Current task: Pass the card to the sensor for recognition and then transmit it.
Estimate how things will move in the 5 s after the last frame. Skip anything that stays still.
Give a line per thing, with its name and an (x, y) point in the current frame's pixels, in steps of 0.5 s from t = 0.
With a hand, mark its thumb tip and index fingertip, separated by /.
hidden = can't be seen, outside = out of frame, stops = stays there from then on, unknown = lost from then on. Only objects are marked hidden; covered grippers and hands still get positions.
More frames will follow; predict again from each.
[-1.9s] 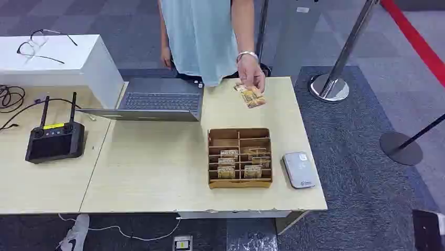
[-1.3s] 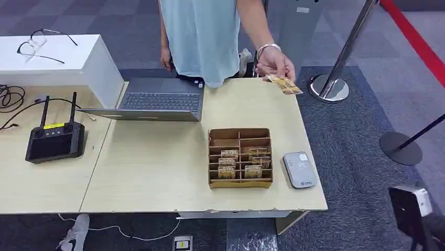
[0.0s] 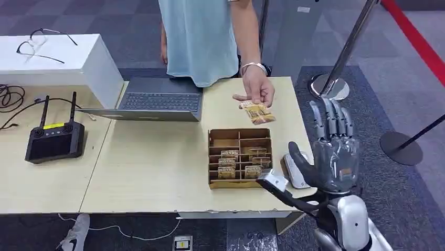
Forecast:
yellow printed card: (257, 112) (261, 121) (276, 130) (271, 130) (275, 131) (285, 131) (303, 134) (322, 137) (329, 148) (321, 162) (307, 171)
gray card reader: (299, 170) (299, 170) (299, 170) hidden hidden (299, 170) (299, 170) (299, 170) (299, 170) (299, 170) (290, 174)
human hand on the left: (168, 61)/(166, 66) (168, 62)/(165, 67) (170, 62)/(168, 67) (169, 62)/(168, 67) (166, 61)/(165, 67) (162, 61)/(160, 67) (160, 63)/(158, 70) (159, 66)/(156, 73) (161, 63)/(160, 69) stops
human hand on the right: (257, 103)/(234, 97) (260, 110)/(236, 105) (273, 118)/(248, 113) (271, 123)/(247, 118) (254, 116)/(242, 113) (227, 100)/(236, 100) (222, 97)/(235, 98) (222, 97)/(235, 98) (221, 97)/(234, 98) (222, 97)/(235, 98) (220, 94)/(232, 95)
right robot hand: (292, 143)/(312, 102) (285, 134)/(289, 119) (280, 144)/(286, 104) (275, 139)/(276, 122) (279, 137)/(277, 129) (288, 137)/(287, 130) (305, 138)/(305, 131) (323, 140)/(325, 133) (327, 150)/(330, 142) (320, 164)/(323, 158) (306, 173)/(306, 165)

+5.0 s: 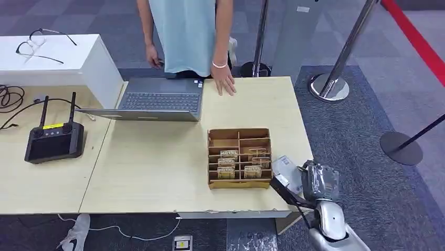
yellow printed card: (307, 171) (308, 167) (309, 162) (298, 169) (288, 178) (288, 179) (291, 177) (292, 161) (293, 142) (285, 123) (270, 112)
human hand on the left: (161, 63)/(159, 69) (159, 61)/(156, 66) (156, 58)/(153, 64) (160, 54)/(157, 59) (159, 56)/(156, 62) (156, 61)/(152, 67) (154, 66)/(149, 72) (153, 68)/(148, 74) stops
human hand on the right: (220, 94)/(232, 95) (245, 120)/(254, 121) (269, 147)/(276, 147) (276, 162)/(287, 160) (277, 163)/(290, 163) (278, 163)/(291, 163) (279, 162)/(291, 163) (269, 150)/(279, 152) (257, 135)/(264, 137) (249, 115)/(248, 120) (254, 103)/(245, 111)
right robot hand: (306, 173)/(306, 165) (307, 169)/(307, 161) (307, 165)/(308, 157) (295, 173)/(295, 166) (285, 183)/(286, 175) (286, 184)/(288, 175) (289, 182)/(292, 174) (291, 166)/(292, 158) (291, 147)/(291, 140) (285, 128)/(283, 121) (271, 116)/(269, 108)

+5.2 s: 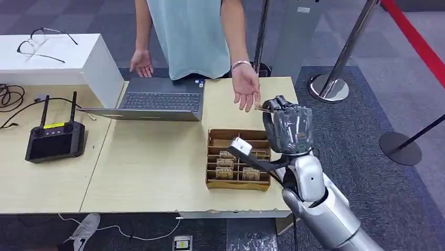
yellow printed card: (266, 109) (260, 111) (252, 111) (244, 106) hidden hidden hidden hidden hidden hidden hidden
human hand on the left: (153, 70)/(150, 77) (140, 63)/(149, 71) (146, 65)/(150, 72) (155, 66)/(153, 73) (143, 59)/(143, 67) (114, 44)/(121, 54) (89, 32)/(104, 45) (81, 33)/(104, 45) stops
human hand on the right: (258, 102)/(248, 111) (258, 105)/(251, 110) (252, 107)/(248, 113) (248, 105)/(243, 111) outside outside outside outside outside outside outside
right robot hand: (266, 113)/(265, 105) (261, 116)/(259, 108) (257, 121)/(256, 108) (256, 127)/(256, 111) (258, 133)/(257, 124) (259, 142)/(259, 132) (259, 149)/(261, 139) (260, 152)/(262, 143) (261, 155)/(263, 144) (259, 155)/(262, 142) (258, 155)/(260, 140)

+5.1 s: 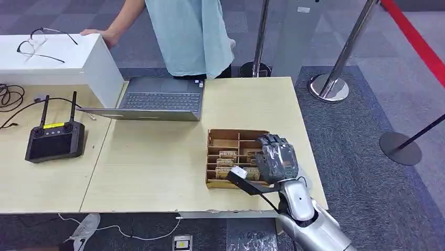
yellow printed card: hidden (222, 80) (223, 87) (224, 88) (226, 89) (229, 90) (230, 91) (226, 98) (219, 107) (217, 102) (217, 94)
human hand on the left: (81, 33)/(104, 45) (79, 33)/(102, 44) (77, 33)/(102, 43) (76, 33)/(102, 43) (76, 33)/(102, 43) (77, 33)/(102, 43) (77, 35)/(91, 39) (76, 38)/(76, 34) stops
human hand on the right: outside (228, 78)/(232, 80) (226, 83)/(232, 87) (228, 84)/(233, 89) (230, 85)/(235, 90) (232, 86)/(237, 90) (232, 87)/(237, 91) (226, 93)/(231, 97) (217, 104)/(224, 108) (216, 103)/(224, 109) (217, 96)/(224, 103)

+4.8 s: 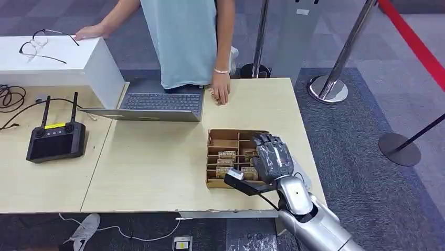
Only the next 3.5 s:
yellow printed card: (217, 96) (217, 93) (217, 94) (217, 94) (220, 95) (222, 96) (248, 96) (252, 110)
cardboard organizer with cards: (238, 159) (239, 159) (239, 158) (240, 157) (241, 152) (243, 147) stops
yellow hotel key card: (259, 164) (259, 164) (259, 162) (257, 158) (257, 143) (256, 128) (256, 122) (256, 112)
human hand on the right: (216, 97)/(223, 104) (218, 94)/(224, 101) (218, 95)/(223, 102) (218, 95)/(223, 102) (219, 93)/(224, 100) (221, 91)/(225, 99) (252, 90)/(238, 96) (254, 104)/(249, 114)
right robot hand: (254, 159)/(254, 139) (255, 161)/(253, 142) (258, 163)/(254, 150) (259, 161)/(256, 152) (260, 147)/(258, 137) (261, 132)/(260, 122) (260, 126)/(261, 115) (259, 116)/(260, 106)

